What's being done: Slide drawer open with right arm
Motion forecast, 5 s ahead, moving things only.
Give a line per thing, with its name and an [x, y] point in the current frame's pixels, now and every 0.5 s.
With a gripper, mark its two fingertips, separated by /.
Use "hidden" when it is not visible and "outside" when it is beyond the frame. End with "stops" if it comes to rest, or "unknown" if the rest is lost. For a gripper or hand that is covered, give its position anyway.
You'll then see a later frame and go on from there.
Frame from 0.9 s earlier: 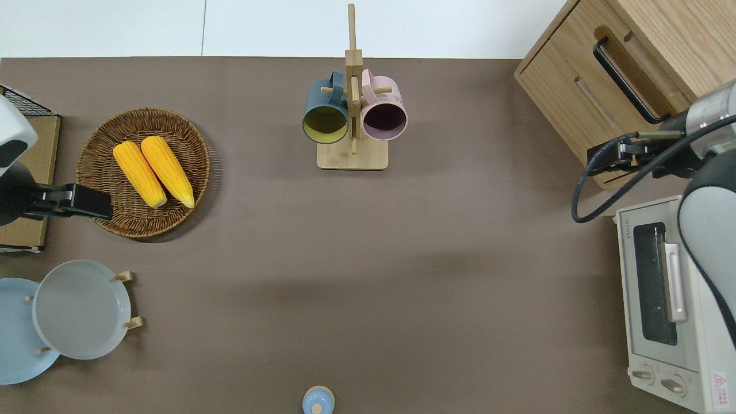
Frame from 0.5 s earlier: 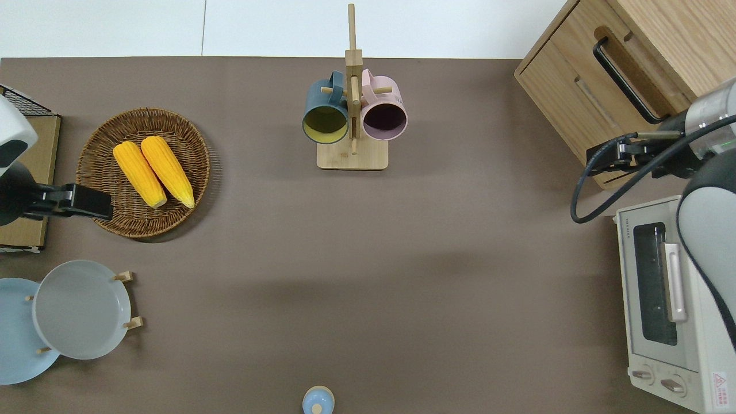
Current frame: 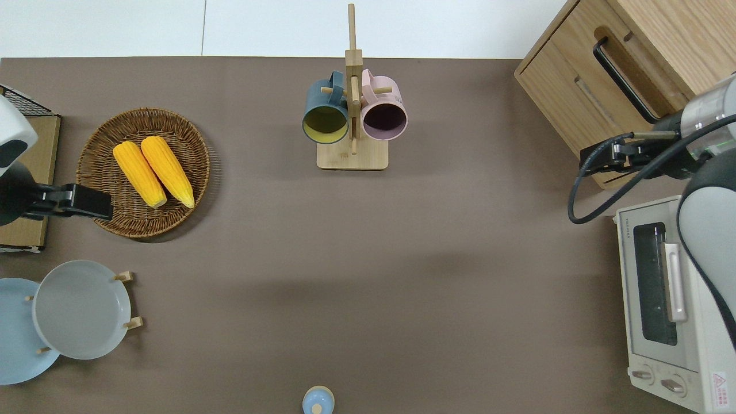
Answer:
wooden drawer with black handle: [693, 39] [693, 39] [693, 39] [693, 39] [693, 39] [693, 39] [693, 39] [693, 39] [693, 39] [683, 46] [665, 58]
right gripper: outside outside outside [668, 118]/[671, 129] [648, 100]/[651, 109] [628, 82]/[631, 89] [635, 72]/[634, 79] [645, 65]/[640, 73] [640, 67]/[637, 74] [625, 76]/[622, 83] [603, 90]/[600, 97]

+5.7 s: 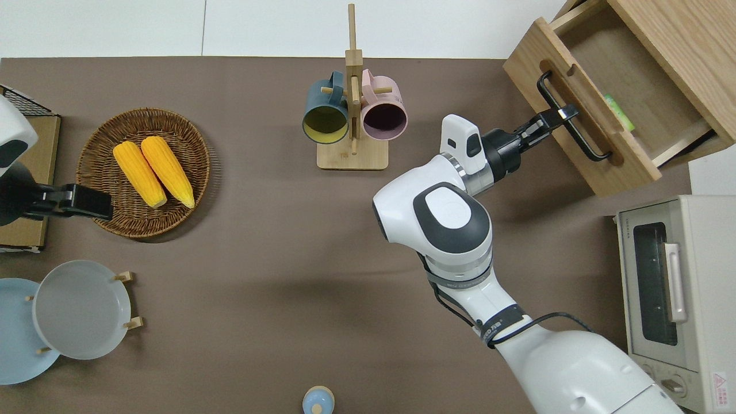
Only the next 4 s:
wooden drawer with black handle: [642, 74] [582, 111] stops
small green packet: [616, 114] [554, 152] [547, 159] [552, 159] [552, 159] [552, 159] hidden [552, 159] [552, 159]
right gripper: [574, 109]/[572, 116] [508, 150]/[506, 157] [497, 157]/[495, 164] [491, 158]/[489, 165] [481, 168]/[481, 174] [482, 178]/[484, 186] [532, 198]/[535, 208] outside outside

